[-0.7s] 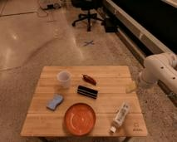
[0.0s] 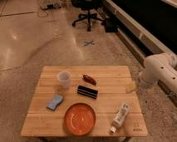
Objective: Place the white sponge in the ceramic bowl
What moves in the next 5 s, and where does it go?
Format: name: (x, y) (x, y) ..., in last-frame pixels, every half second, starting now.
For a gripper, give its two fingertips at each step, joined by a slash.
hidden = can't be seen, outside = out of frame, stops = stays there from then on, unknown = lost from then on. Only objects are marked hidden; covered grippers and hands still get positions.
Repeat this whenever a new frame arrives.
robot's right gripper: (145, 90)/(126, 92) (145, 90)/(126, 92) (145, 90)/(126, 92) (145, 90)/(126, 92) (132, 90)/(113, 92) (110, 90)/(90, 95) (89, 94)/(69, 101) (71, 95)/(51, 104) (71, 95)/(52, 103) (69, 96)/(50, 103) (65, 94)/(46, 99)

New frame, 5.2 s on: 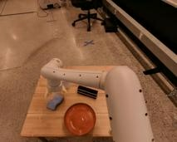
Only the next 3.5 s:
blue sponge: (55, 102) (55, 102) (55, 102) (57, 103) (60, 103) (68, 106) (77, 112) (82, 117)
robot's right gripper: (64, 95)/(45, 99) (64, 95)/(46, 99) (63, 97)/(49, 100) (56, 99)/(52, 100) (58, 97)/(57, 97) (71, 99)/(67, 100) (86, 104)/(70, 107) (93, 107)/(73, 111)

